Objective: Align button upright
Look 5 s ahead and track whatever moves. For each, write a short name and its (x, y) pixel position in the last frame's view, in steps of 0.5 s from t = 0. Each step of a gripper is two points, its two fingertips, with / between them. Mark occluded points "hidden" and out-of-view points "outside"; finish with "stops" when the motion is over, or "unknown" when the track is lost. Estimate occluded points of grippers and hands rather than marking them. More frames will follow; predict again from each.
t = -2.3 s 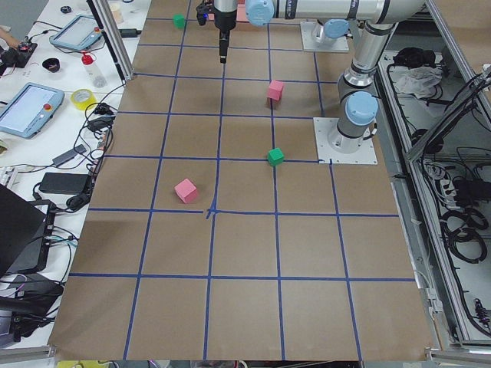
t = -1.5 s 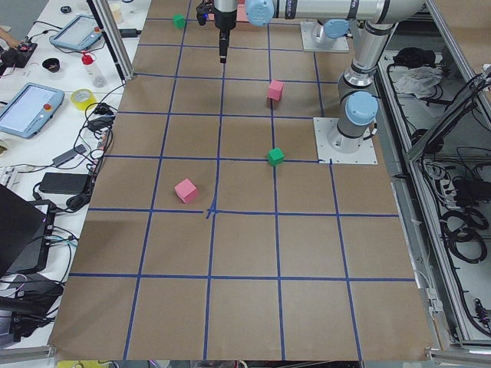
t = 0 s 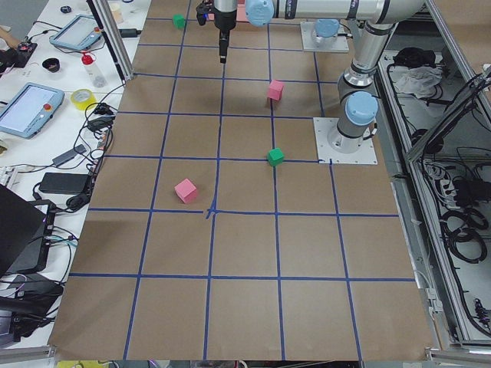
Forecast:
robot's right gripper: outside outside outside outside (237, 2)/outside (238, 8)/outside (239, 12)/(239, 4) (239, 12)/(239, 7) (237, 6)/(238, 2) outside outside

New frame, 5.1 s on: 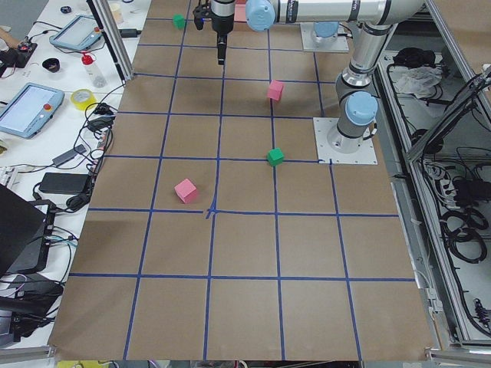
yellow-capped push button: hidden (213, 39) (211, 59) (209, 68) (209, 74) (208, 78) stops
robot's left gripper: (221, 65)/(222, 49) (221, 65)/(222, 49) (221, 65)/(222, 49) (221, 65)/(221, 49) (221, 65)/(221, 50) (221, 65)/(221, 50) (221, 66)/(221, 50) (221, 66)/(221, 50) (221, 66)/(221, 50) (220, 68)/(220, 53) (218, 74)/(217, 59)
robot's right gripper: outside (213, 37)/(214, 32) (210, 61)/(211, 57) (207, 74)/(208, 69) (208, 78)/(209, 74) (207, 81)/(207, 77) (206, 76)/(206, 69) (214, 57)/(212, 47) (224, 20)/(223, 12) (227, 3)/outside outside

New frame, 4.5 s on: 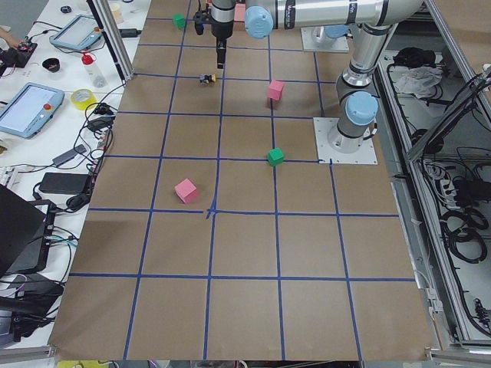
yellow-capped push button: (208, 78) (208, 78) (208, 78) (208, 78) (208, 78) (208, 78) (208, 78) (207, 78) (207, 78) (209, 74) (210, 69)
robot's left gripper: (220, 69)/(220, 53) (218, 74)/(217, 60) (220, 74)/(219, 60) (228, 78)/(226, 66) (225, 84)/(224, 73) (218, 83)/(217, 72) (216, 85)/(216, 74) (213, 83)/(213, 74) (212, 82)/(212, 77) (208, 75)/(209, 70) (209, 70)/(211, 65)
robot's right gripper: (227, 2)/outside outside outside stops

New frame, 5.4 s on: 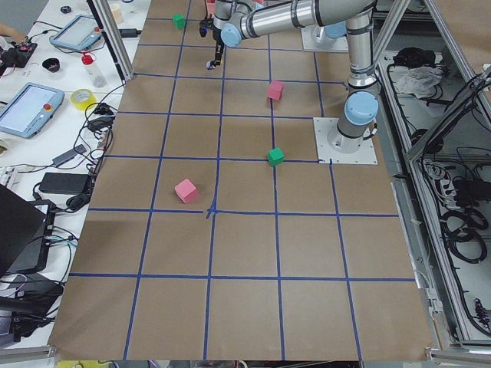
yellow-capped push button: (212, 64) (218, 65) (224, 66) (224, 68) stops
robot's left gripper: (217, 66)/(218, 61) (229, 62)/(228, 56) (230, 63)/(226, 58) (227, 68)/(222, 63) (228, 68)/(223, 63) (229, 70)/(224, 65) (231, 73)/(223, 64) (227, 72)/(217, 59) (225, 66)/(221, 50) (227, 60)/(229, 45) (214, 64)/(217, 48)

